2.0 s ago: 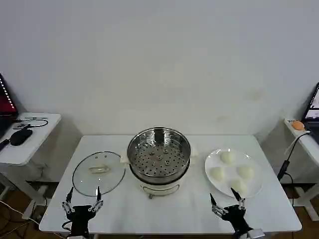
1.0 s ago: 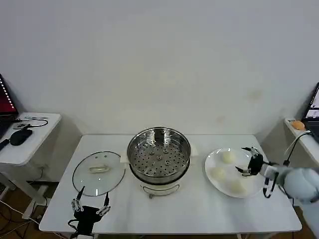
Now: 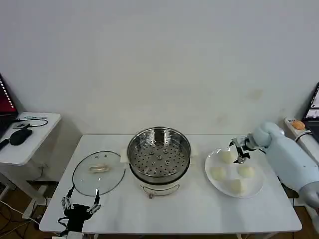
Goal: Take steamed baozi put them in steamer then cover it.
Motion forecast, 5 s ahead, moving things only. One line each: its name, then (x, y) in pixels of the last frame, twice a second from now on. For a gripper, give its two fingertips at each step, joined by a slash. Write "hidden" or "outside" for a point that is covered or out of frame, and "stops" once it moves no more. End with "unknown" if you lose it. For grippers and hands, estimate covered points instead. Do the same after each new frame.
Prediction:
white baozi: (228, 157) (226, 157) (226, 157) (227, 155) (225, 135) (193, 122) (167, 126) (157, 136) (155, 139) (154, 142) (154, 142)
robot's left gripper: (79, 183)/(99, 188) (78, 184)/(98, 189) (77, 184)/(98, 188) (76, 184)/(97, 188) (78, 182)/(98, 187) (73, 181)/(94, 186) (67, 180)/(89, 184) (69, 180)/(91, 184) (67, 179)/(89, 183) (68, 178)/(90, 182) (74, 177)/(96, 182)
robot's right gripper: (229, 163)/(226, 149) (228, 162)/(224, 149) (228, 162)/(225, 152) (231, 157)/(227, 147) (217, 135)/(213, 125) (184, 124)/(177, 113) (164, 136)/(154, 129) (162, 142)/(151, 139) (161, 143)/(149, 141) (163, 140)/(148, 139) (180, 124)/(165, 118)

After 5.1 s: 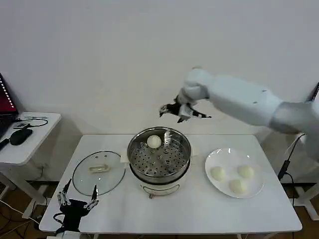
white baozi: (218, 173) (218, 173) (218, 173) (218, 173) (218, 173) (219, 170) (221, 162) (213, 156) (188, 152) (163, 149) (148, 147)
robot's left gripper: (77, 177)/(98, 182) (85, 177)/(105, 184) (86, 180)/(105, 187) (84, 181)/(104, 188) (83, 181)/(103, 188) (82, 181)/(102, 188) (82, 180)/(102, 187) (84, 177)/(104, 183) (80, 174)/(100, 181) (76, 173)/(97, 178) (74, 173)/(95, 179)
robot's right gripper: (188, 124)/(174, 117) (227, 144)/(217, 130) (232, 170)/(224, 155) (226, 179)/(220, 164) (219, 181)/(214, 167) (218, 180)/(214, 169) (221, 174)/(218, 163) (215, 147)/(212, 136) (181, 141)/(177, 129) (154, 151)/(150, 140) (144, 158)/(141, 147)

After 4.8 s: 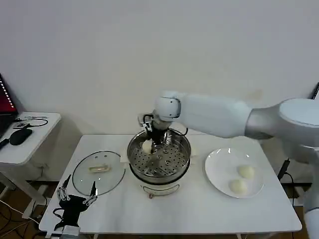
white baozi: (149, 146) (146, 149) (144, 152) (142, 154) stops
white baozi: (238, 186) (238, 186) (238, 186) (238, 186) (238, 186) (238, 186) (238, 186) (238, 186) (238, 186) (239, 185) (237, 167)
robot's left gripper: (75, 173)/(96, 179) (74, 174)/(95, 179) (73, 174)/(94, 179) (78, 173)/(98, 179) (80, 175)/(101, 182) (81, 178)/(102, 184) (81, 182)/(101, 188) (80, 183)/(100, 190) stops
robot's right gripper: (147, 155)/(144, 144) (140, 160)/(137, 149) (142, 161)/(138, 146) (161, 153)/(157, 137) (211, 151)/(206, 135) (240, 174)/(233, 157) (247, 190)/(240, 174) (242, 194)/(236, 179) (239, 196)/(234, 182) (239, 192)/(235, 181) (236, 167)/(232, 156)

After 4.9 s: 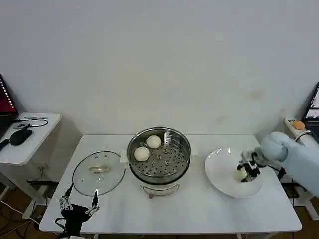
white baozi: (241, 175) (222, 136) (185, 137) (164, 150) (160, 163) (159, 166) stops
robot's left gripper: (78, 182)/(98, 188) (74, 182)/(95, 189) (69, 183)/(90, 188) (63, 183)/(86, 188) (62, 182)/(85, 187) (62, 182)/(85, 187) (63, 181)/(85, 186) (71, 177)/(92, 183) (73, 179)/(94, 186) (71, 183)/(92, 190) (69, 184)/(90, 191)
robot's right gripper: (239, 176)/(235, 165) (215, 139)/(210, 128) (179, 142)/(170, 133) (166, 161)/(156, 154) (164, 171)/(153, 166) (167, 172)/(151, 165) (173, 147)/(159, 137) (221, 140)/(213, 126) (253, 164)/(246, 148) (258, 176)/(253, 161) (249, 179)/(245, 164)

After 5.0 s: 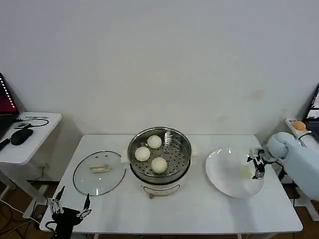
white baozi: (246, 172) (246, 172) (245, 170) (243, 155) (221, 140) (185, 137) (169, 147) (172, 153) stops
robot's right gripper: (249, 179)/(245, 164) (245, 179)/(242, 166) (246, 178)/(243, 168) (246, 164)/(244, 153) (217, 145)/(214, 134) (178, 143)/(175, 131) (168, 156)/(166, 144) (172, 161)/(171, 150) (172, 160)/(171, 149) (173, 160)/(171, 146) (173, 156)/(171, 141)

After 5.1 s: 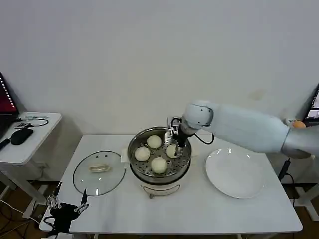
glass lid with cream handle: (99, 173) (99, 173) (99, 173) (99, 173) (99, 173) (99, 173) (99, 173) (99, 173) (97, 171) (90, 168) (75, 153)
robot's left gripper: (66, 181)/(87, 186) (67, 180)/(88, 186) (67, 180)/(88, 185) (72, 175)/(90, 183) (85, 172)/(94, 182) (94, 164)/(98, 175) (100, 158)/(103, 169) (101, 158)/(101, 158) (101, 159)/(101, 159) (92, 155)/(92, 155) (77, 139)/(77, 139)
robot's right gripper: (172, 155)/(171, 140) (167, 147)/(168, 130) (167, 119)/(177, 103) (213, 116)/(231, 106) (250, 148)/(272, 144) (259, 162)/(282, 160) (264, 167)/(288, 165) (265, 170)/(288, 169) (262, 172)/(286, 170) (259, 170)/(283, 167) (254, 172)/(277, 169)

